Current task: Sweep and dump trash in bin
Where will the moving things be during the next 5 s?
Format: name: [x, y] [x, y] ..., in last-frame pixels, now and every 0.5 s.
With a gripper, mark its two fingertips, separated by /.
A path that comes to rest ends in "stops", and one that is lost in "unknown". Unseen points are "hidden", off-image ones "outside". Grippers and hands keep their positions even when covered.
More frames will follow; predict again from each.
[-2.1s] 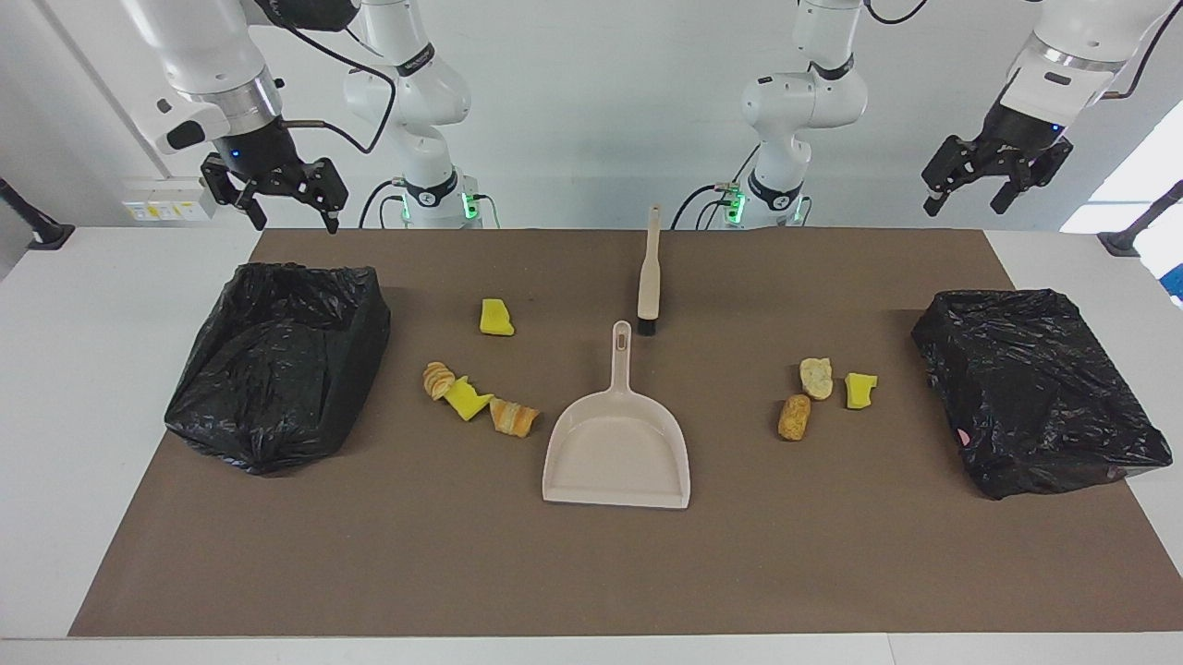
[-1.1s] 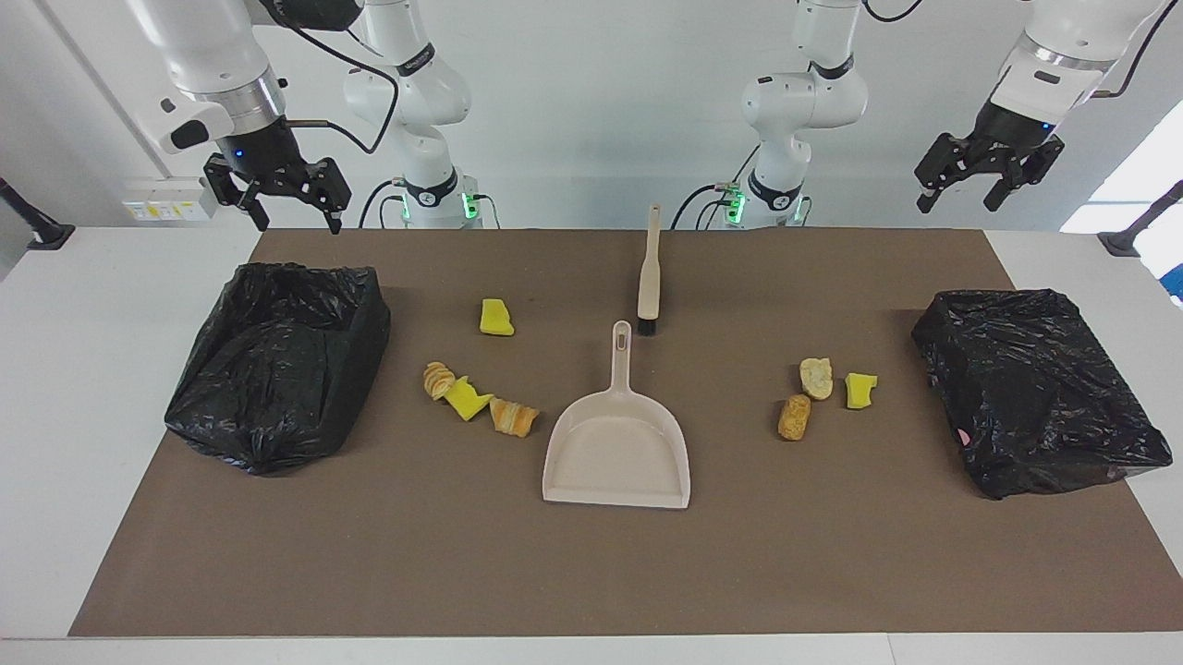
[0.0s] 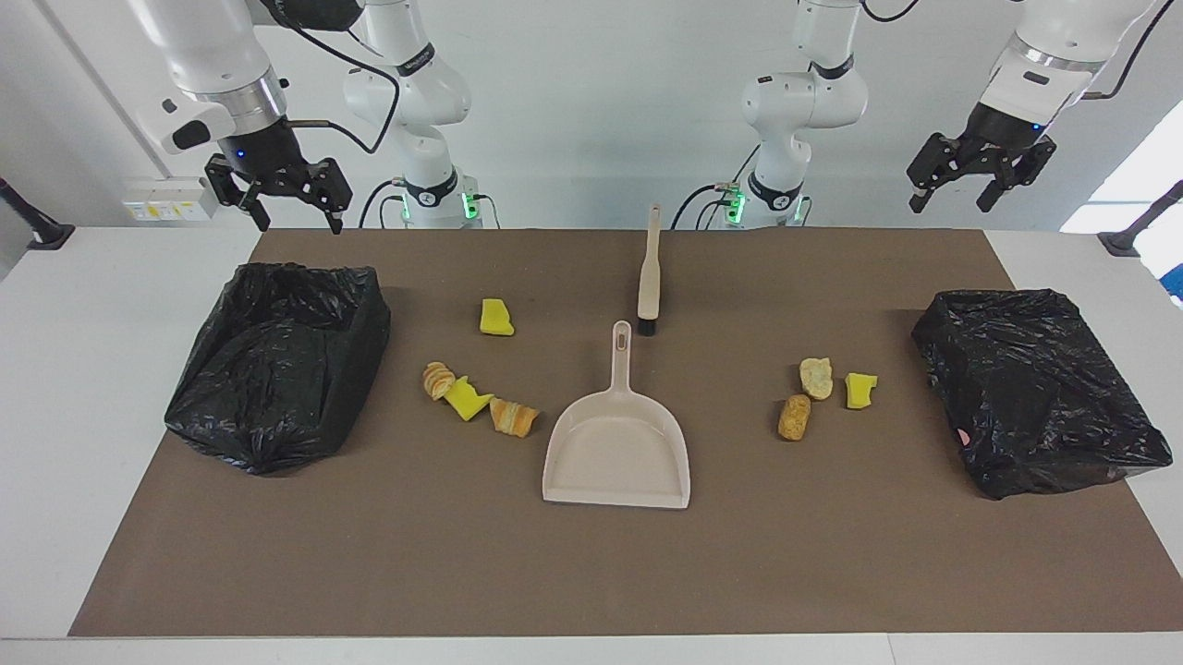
beige hand brush: [649, 275] [649, 275] [649, 275] [649, 275] [649, 275] [649, 275] [649, 275] [647, 275] [672, 279] [734, 277] [800, 291]
robot's left gripper: [918, 209]/[981, 207] [894, 208]/[956, 208] [814, 202]/[873, 209] [706, 218]/[758, 224] [642, 226]/[687, 233] [624, 233]/[665, 240] [631, 237]/[662, 242] [649, 238]/[661, 239] [667, 237]/[680, 238] [720, 226]/[734, 226] [814, 251]/[829, 250]
robot's right gripper: [269, 227]/[336, 230] [269, 227]/[336, 230] [270, 227]/[338, 230] [272, 228]/[340, 229] [273, 232]/[342, 229] [277, 235]/[345, 232] [279, 236]/[347, 233] [280, 237]/[348, 233] [288, 237]/[356, 233] [299, 239]/[367, 234] [357, 264]/[423, 260]

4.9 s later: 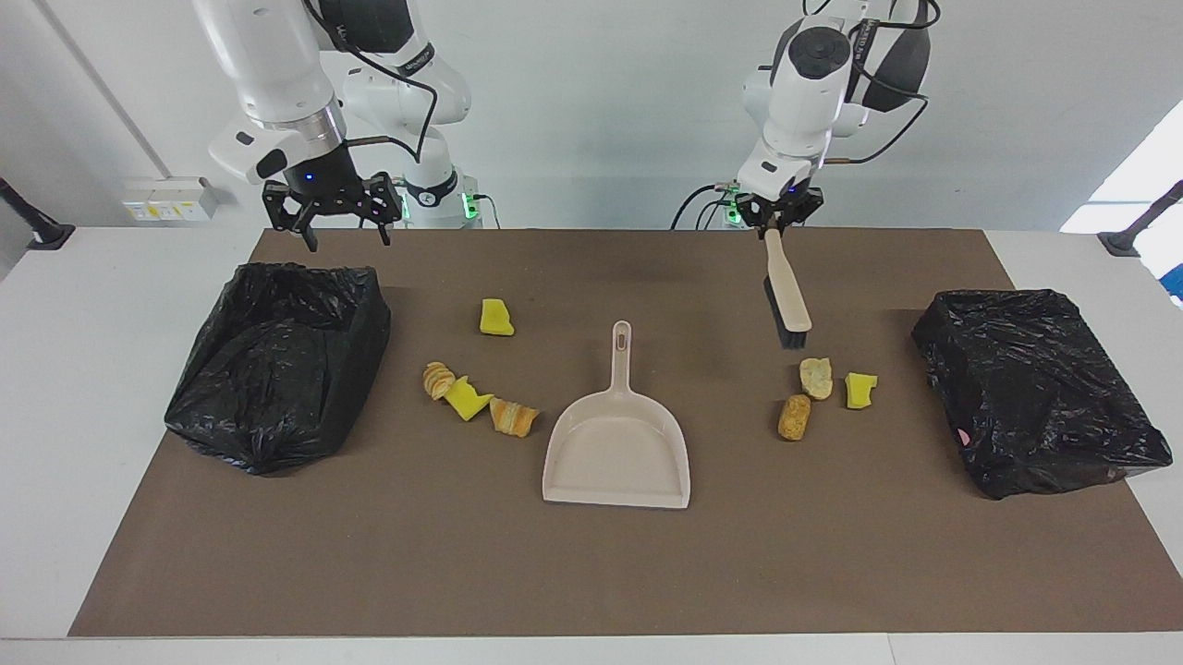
beige hand brush: [786, 286] [861, 313] [926, 338] [899, 347] [896, 348] [896, 349] [896, 349] [896, 349] [869, 351] [829, 352] [840, 353]
beige dustpan: [617, 436] [617, 436] [617, 436] [617, 436] [617, 436] [617, 436] [617, 437] [614, 439] [605, 427] [607, 396] [609, 357]
croissant piece: [815, 377] [815, 377] [815, 377] [815, 377] [815, 377] [815, 377] [815, 377] [815, 377] [810, 376] [794, 371] [785, 370]
yellow sponge piece: [860, 390] [860, 390] [860, 390] [860, 390] [860, 390] [860, 390] [860, 390] [860, 390] [847, 391] [816, 393] [802, 395]
robot's left gripper: [796, 246]/[811, 245] [882, 280]/[898, 278] [888, 302]/[902, 300] [873, 304]/[887, 303] [871, 306]/[885, 305] [870, 307]/[884, 306] [871, 308]/[885, 307] [871, 309]/[885, 307] [847, 309]/[861, 308] [798, 310]/[812, 308] [806, 314]/[819, 311]
robot's right gripper: [337, 257]/[404, 252] [445, 289]/[507, 289] [537, 314]/[596, 315] [583, 343]/[638, 347] [600, 367]/[651, 372] [598, 367]/[638, 371] [606, 365]/[635, 367] [610, 365]/[627, 365] [568, 353]/[586, 350] [548, 332]/[562, 323] [546, 326]/[552, 312]

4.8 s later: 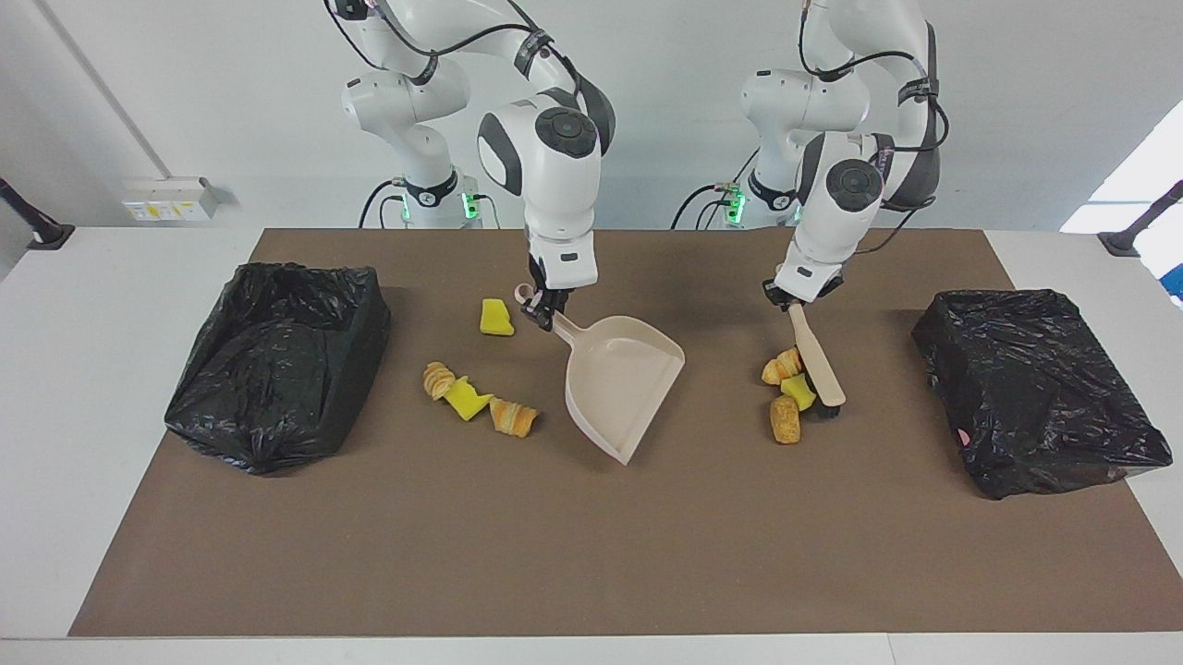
beige hand brush: [811, 351] [870, 355] [830, 358] [790, 361] [723, 341] [671, 323] [686, 322] [754, 362] [773, 403] [722, 380] [663, 339]
beige dustpan: [614, 375] [604, 338] [605, 346] [606, 353] stops
croissant piece: [782, 366] [789, 375] [777, 375] [762, 375] [688, 354] [627, 343] [614, 351] stops
yellow sponge piece: [799, 392] [806, 399] [790, 399] [772, 399] [697, 382] [630, 371] [606, 373] [606, 373] [606, 373] [603, 372] [596, 369]
brown bread roll: [786, 419] [785, 419] [776, 421] [764, 423] [742, 423] [732, 425] [732, 425] [732, 425] [724, 422] [686, 401] [630, 368]
robot's left gripper: [783, 309]/[796, 306] [832, 316]/[845, 312] [797, 323]/[810, 321] [766, 319]/[779, 318] [692, 300]/[705, 300] [642, 277]/[655, 278] [679, 273]/[693, 274] [778, 322]/[794, 325] [780, 358]/[794, 361] [723, 328]/[736, 332] [673, 292]/[685, 296]
robot's right gripper: [545, 329]/[556, 317] [542, 323]/[543, 309] [538, 335]/[538, 320] [542, 347]/[543, 333] stops

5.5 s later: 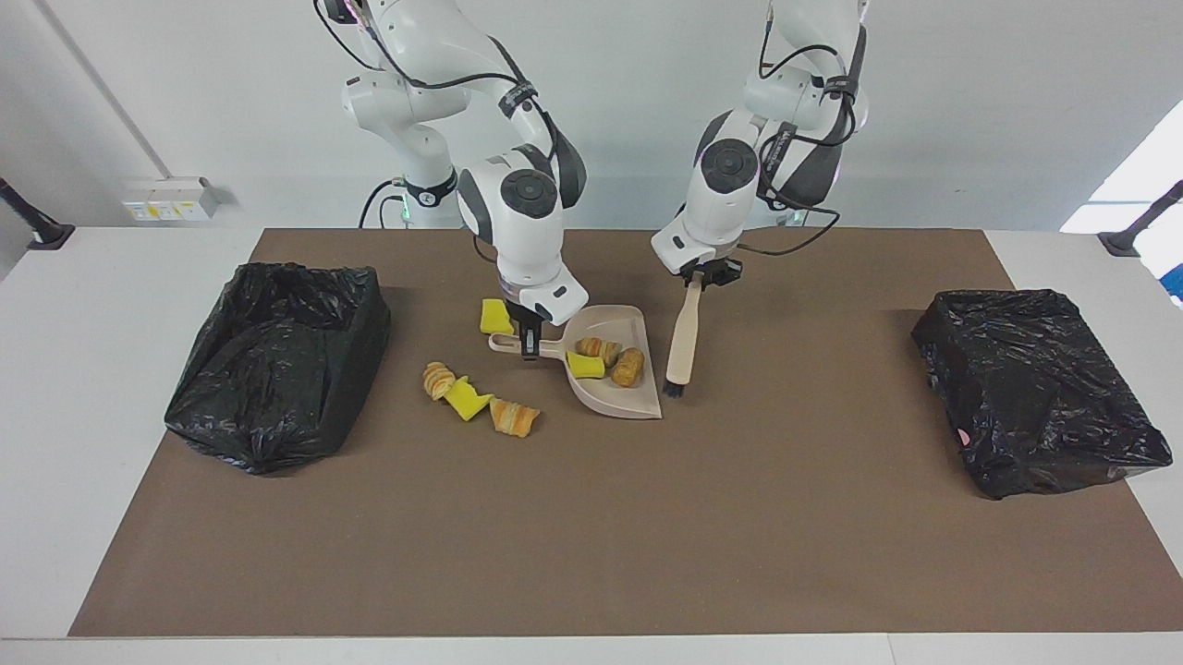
beige hand brush: [684, 332] [751, 301] [755, 292] [677, 284] [651, 277] stops
beige dustpan: [597, 358] [590, 360] [524, 351] [377, 344] [265, 325] [217, 303] [216, 299] [220, 297] [203, 296] stops
croissant piece: [597, 349] [590, 351] [532, 340] [390, 331] [275, 312] [235, 296] [254, 301] [293, 323] [290, 339] stops
yellow sponge piece: [586, 366] [577, 367] [513, 358] [362, 350] [245, 327] [202, 308] [221, 309] [250, 321] [241, 324] [245, 328] [254, 333]
brown bread roll: [628, 368] [622, 369] [561, 358] [412, 355] [295, 333] [253, 322] [273, 332] [316, 355] stops
robot's left gripper: [686, 285]/[700, 288] [740, 247]/[754, 248] [735, 246]/[749, 247] [659, 242]/[672, 241] [634, 238]/[646, 238] [634, 243]/[646, 242] [637, 241]/[649, 240] [637, 242]/[651, 241] [627, 247]/[668, 244] [679, 285]/[724, 278] [779, 308]/[825, 302]
robot's right gripper: [531, 358]/[531, 344] [517, 364]/[517, 349] [422, 346]/[426, 329] [279, 330]/[289, 313] [161, 303]/[172, 287] [101, 267]/[113, 251] [123, 254]/[135, 238] [133, 251]/[145, 235] [112, 243]/[123, 227] [118, 240]/[129, 224] [130, 238]/[142, 224]

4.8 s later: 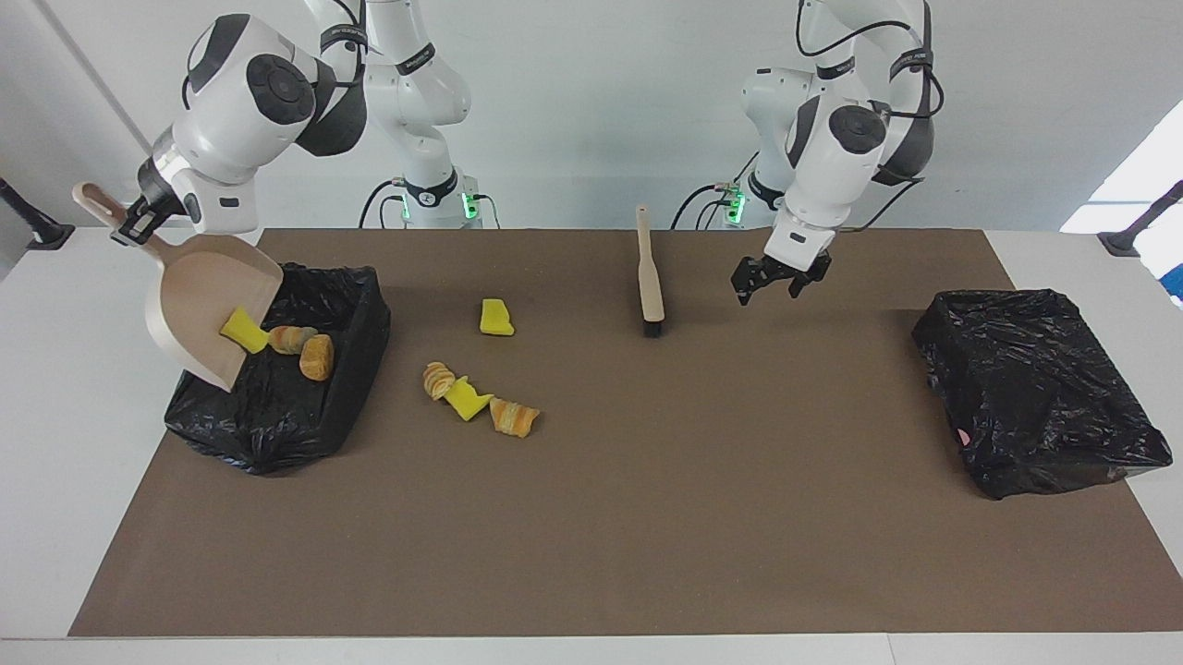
beige dustpan: [205, 297] [205, 286] [207, 278] [288, 298] [349, 330] [422, 362] [516, 397] [611, 424] [643, 436] [653, 442] [656, 443]
yellow sponge piece: [244, 331] [266, 340] [253, 360] [249, 350] stops
robot's left gripper: [744, 303]/[790, 296] [844, 309]/[892, 304] [898, 278]/[952, 275] [933, 242]/[995, 238] [941, 239]/[1005, 235] [950, 219]/[1014, 215] stops
robot's right gripper: [117, 238]/[129, 223] [116, 223]/[127, 208] [138, 222]/[150, 207] [202, 241]/[217, 228] [282, 256]/[300, 248] [388, 284]/[407, 279] [501, 315]/[520, 313] [603, 347]/[621, 347] [644, 372]/[662, 372] [632, 350]/[685, 349] [620, 287]/[673, 286]

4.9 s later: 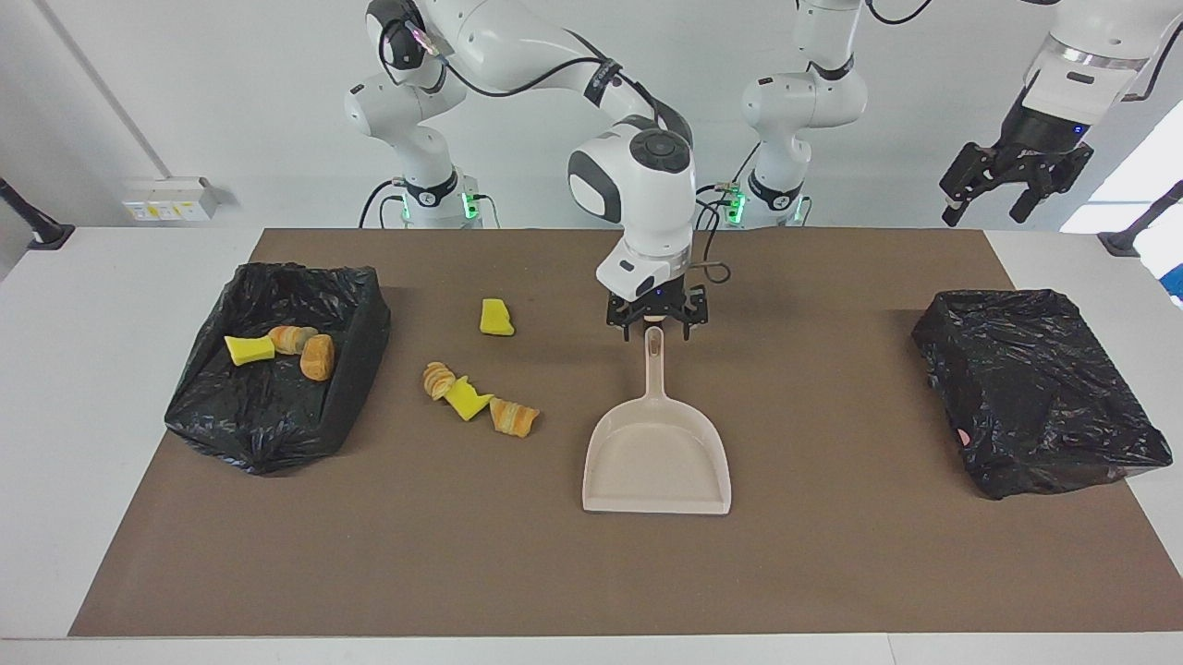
beige hand brush: [649, 277] [649, 277] [649, 277] [649, 277] [649, 277] [644, 274] [620, 266] [575, 277] [495, 318] [456, 336] [416, 353]
robot's left gripper: [951, 223]/[1014, 219] [951, 223]/[1014, 219] [949, 224]/[1012, 220] [948, 225]/[1010, 221] [948, 225]/[1010, 221] [946, 225]/[1009, 222] [908, 261]/[974, 261] [800, 330]/[864, 336] [671, 365]/[726, 377] [640, 366]/[691, 377] [631, 360]/[680, 371]
robot's right gripper: [622, 299]/[676, 298] [624, 246]/[673, 244] [619, 231]/[664, 228] [619, 242]/[661, 239] [630, 246]/[654, 244] [633, 240]/[645, 239] [616, 225]/[628, 225] [559, 244]/[572, 247] [496, 277]/[509, 282] [439, 302]/[452, 305] [406, 309]/[420, 309]

